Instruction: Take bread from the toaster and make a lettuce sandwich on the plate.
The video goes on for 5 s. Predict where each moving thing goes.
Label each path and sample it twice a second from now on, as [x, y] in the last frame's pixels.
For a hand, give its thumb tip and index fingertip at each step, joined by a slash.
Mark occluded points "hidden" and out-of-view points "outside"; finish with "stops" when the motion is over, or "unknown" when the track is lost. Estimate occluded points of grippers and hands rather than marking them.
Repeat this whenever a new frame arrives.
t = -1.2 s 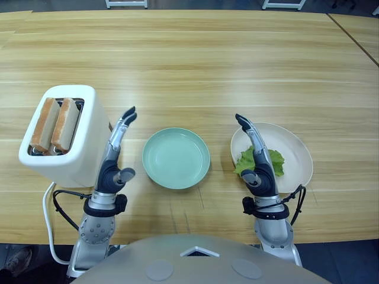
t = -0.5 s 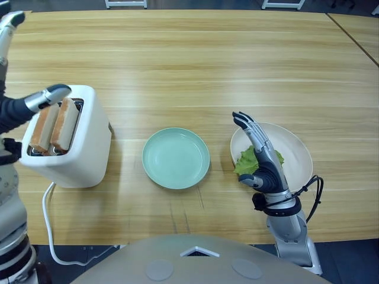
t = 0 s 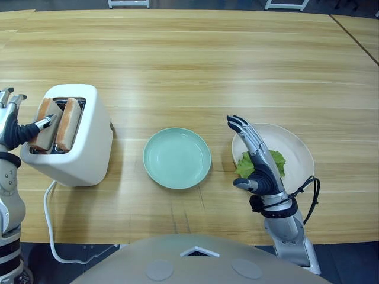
white bread slice: [47, 126] [44, 122] [43, 67] [105, 103] [182, 165] [188, 176] stops
white bread slice: [69, 125] [65, 126] [63, 126] [62, 127] [61, 127] [62, 126] [64, 126] [54, 104] [45, 82] [104, 62] [183, 136]
green lettuce leaf: [259, 163] [259, 163] [259, 163] [257, 151] [254, 135] [224, 146] [192, 169] stops
mint green plate: [176, 158] [176, 158] [176, 158] [179, 162] [182, 167] [190, 176] stops
left robot hand: [55, 117]/[26, 97] [52, 117]/[38, 100] [38, 50]/[21, 28] [102, 85]/[92, 67] [187, 149]/[187, 139] [176, 146]/[170, 116] [112, 105]/[85, 46] [70, 81]/[51, 50] [27, 57]/[17, 54] [85, 25]/[79, 13] [181, 104]/[179, 96]
right robot hand: [234, 183]/[228, 123] [238, 181]/[235, 122] [260, 168]/[260, 135] [269, 151]/[269, 132] [275, 134]/[272, 124] [245, 141]/[239, 130] [209, 163]/[203, 151] [210, 167]/[200, 138] [211, 171]/[198, 124] [219, 178]/[207, 117] [233, 209]/[211, 145]

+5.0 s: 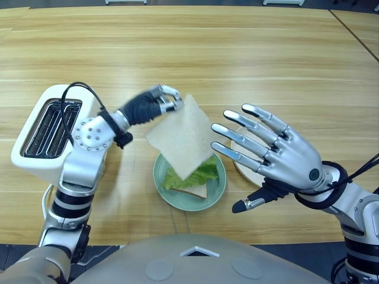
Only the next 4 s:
white bread slice: [189, 176] [189, 176] [189, 174] [192, 166] [195, 163] [195, 163] [195, 163] [193, 156] [181, 128]
white bread slice: [183, 136] [184, 176] [185, 172] [194, 161] [195, 158] [195, 157] [195, 157] [192, 150] [180, 122]
green lettuce leaf: [192, 169] [192, 169] [192, 167] [196, 159] [197, 157] [197, 156] [197, 156] [194, 150] [183, 123]
mint green plate: [190, 176] [190, 176] [190, 174] [192, 168] [194, 166] [194, 166] [194, 166] [192, 159] [181, 131]
left robot hand: [181, 104]/[179, 96] [196, 152]/[202, 143] [203, 155]/[207, 148] [211, 144]/[214, 138] [208, 141]/[209, 134] [186, 157]/[188, 148] [158, 185]/[163, 172] [144, 216]/[148, 204] [171, 170]/[171, 160]
right robot hand: [233, 209]/[211, 145] [220, 228]/[189, 172] [218, 233]/[187, 182] [215, 230]/[186, 182] [210, 210]/[191, 169] [219, 201]/[208, 175] [229, 202]/[223, 190] [219, 213]/[215, 200] [188, 173]/[189, 164]

